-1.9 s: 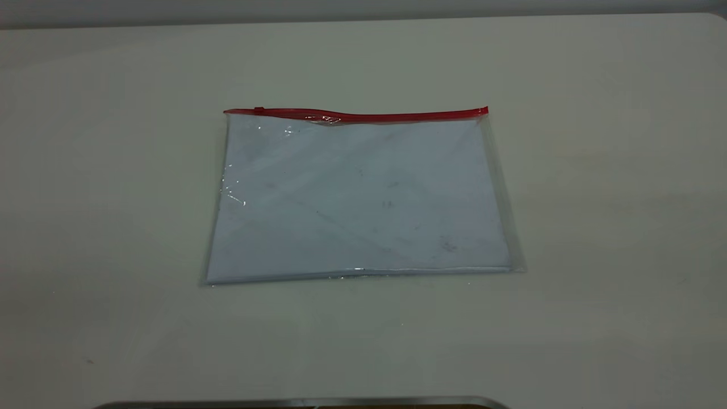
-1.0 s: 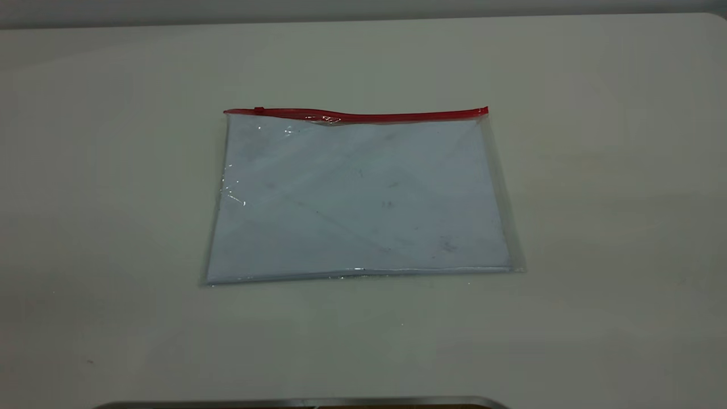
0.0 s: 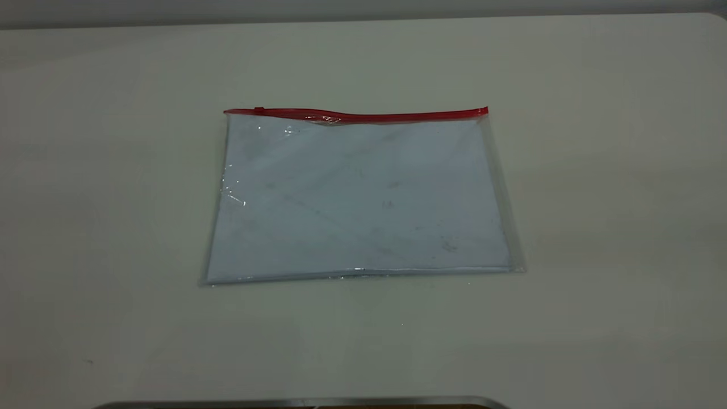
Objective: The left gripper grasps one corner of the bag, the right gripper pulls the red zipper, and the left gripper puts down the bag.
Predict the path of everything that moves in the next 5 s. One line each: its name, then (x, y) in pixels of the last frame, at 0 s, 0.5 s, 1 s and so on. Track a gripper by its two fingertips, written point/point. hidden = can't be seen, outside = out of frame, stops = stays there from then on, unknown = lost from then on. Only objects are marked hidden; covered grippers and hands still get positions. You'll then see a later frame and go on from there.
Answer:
clear plastic bag with red zipper: (360, 194) (360, 194) (360, 194) (360, 194) (360, 194) (361, 193) (361, 191) (360, 180) (394, 179) (429, 204) (449, 214)
robot's left gripper: outside outside (40, 15)/(93, 6) (152, 103)/(189, 95) (199, 128)/(230, 119) (229, 141)/(256, 130) (252, 127)/(254, 127) (268, 81)/(268, 83) (329, 55)/(327, 58) (374, 74)/(372, 77) (399, 79)/(397, 82)
robot's right gripper: outside outside outside outside outside outside outside (707, 10)/outside (578, 1)/outside (444, 46)/(471, 34) (427, 50)/(452, 41)

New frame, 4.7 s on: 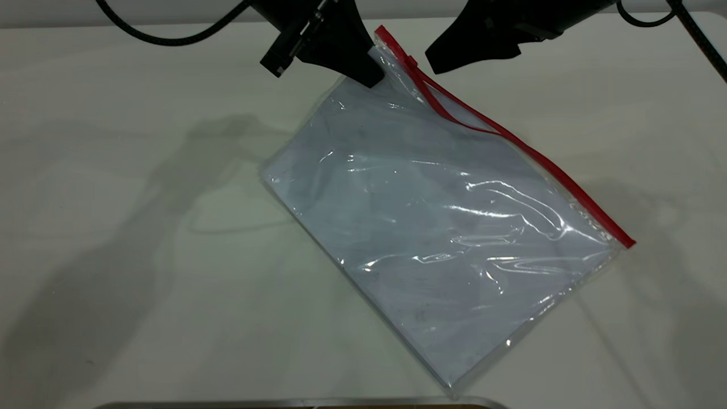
clear plastic bag with red zipper: (437, 212) (458, 216) (461, 215) (462, 214) (461, 213) (455, 205) (428, 181) (409, 188) (394, 194) (383, 213) (381, 223)
robot's left gripper: (384, 78)/(382, 82) (414, 71)/(413, 74) (419, 67)/(417, 70) (422, 63)/(421, 66) (422, 62)/(421, 66) (418, 54)/(417, 57) (367, 31)/(366, 33) (329, 53)/(329, 56) (316, 66)/(315, 69) (301, 51)/(304, 70) outside
robot's right gripper: (434, 60)/(459, 49) (425, 48)/(449, 40) (434, 46)/(444, 42) (439, 46)/(447, 43) (453, 58)/(455, 57) (479, 84)/(480, 83) (508, 106)/(509, 104) (556, 152)/(559, 150) (593, 171)/(597, 169) (565, 147)/(595, 132) outside

